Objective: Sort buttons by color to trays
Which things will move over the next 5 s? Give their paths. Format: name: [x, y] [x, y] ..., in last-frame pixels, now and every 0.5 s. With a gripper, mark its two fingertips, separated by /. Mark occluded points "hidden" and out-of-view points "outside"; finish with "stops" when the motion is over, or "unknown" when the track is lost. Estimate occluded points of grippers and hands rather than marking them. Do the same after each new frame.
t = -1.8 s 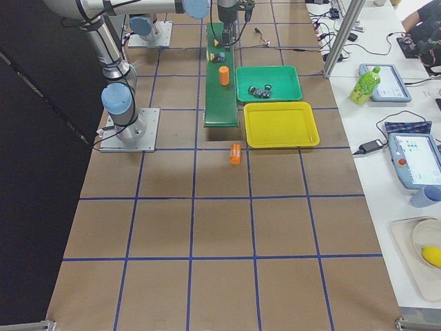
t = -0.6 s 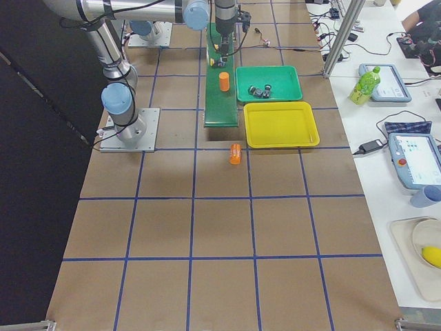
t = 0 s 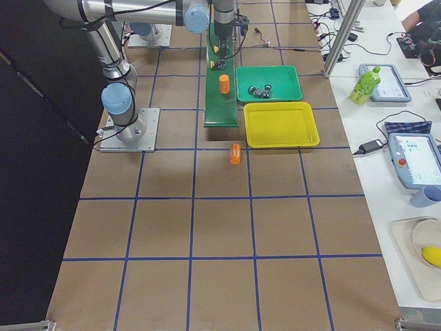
yellow push button: [218, 65] [218, 67] [218, 69] [218, 71] [218, 73] [218, 75] [219, 76] [230, 77] [253, 80] [272, 87] [274, 111]
yellow push button: [222, 50] [222, 52] [222, 54] [222, 56] [222, 58] [222, 60] [222, 62] [222, 64] [222, 65] [222, 67] hidden
plain orange cylinder: [224, 84] [224, 87] [225, 89] [225, 91] [225, 94] [225, 96] [225, 99] [225, 102] [225, 104] [225, 107] [226, 110]
robot's right gripper: [223, 50]/[222, 64] [221, 51]/[222, 65] [221, 52]/[224, 65] [222, 57]/[225, 69] [223, 62]/[224, 74] [220, 66]/[220, 78] [216, 73]/[216, 81] [221, 72]/[220, 76] [246, 70]/[245, 75] [272, 89]/[272, 93] [275, 116]/[274, 121]

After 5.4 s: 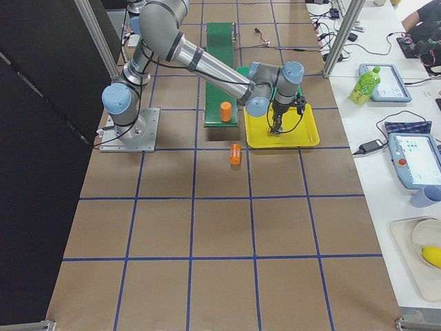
yellow push button: hidden hidden hidden [222, 78] [222, 80] [223, 82] [233, 82] [244, 82] [256, 94] [269, 113] [270, 116]
plain orange cylinder: [226, 112] [225, 123] [224, 134] [221, 141] [215, 141] [209, 141] stops
robot's right gripper: [274, 120]/[273, 130] [272, 98]/[273, 113] [250, 62]/[253, 75] [233, 63]/[236, 76] [227, 71]/[229, 83] [224, 75]/[226, 87] [222, 82]/[223, 88] [237, 77]/[237, 83] [266, 96]/[266, 102] [270, 112]/[269, 118] [271, 110]/[269, 121]

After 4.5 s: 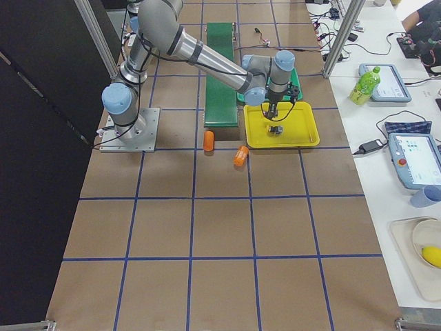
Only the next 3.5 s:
robot's right gripper: [270, 113]/[269, 119] [271, 109]/[269, 120] [259, 83]/[257, 97] [229, 49]/[227, 62] [213, 45]/[210, 59] [215, 49]/[211, 62] stops

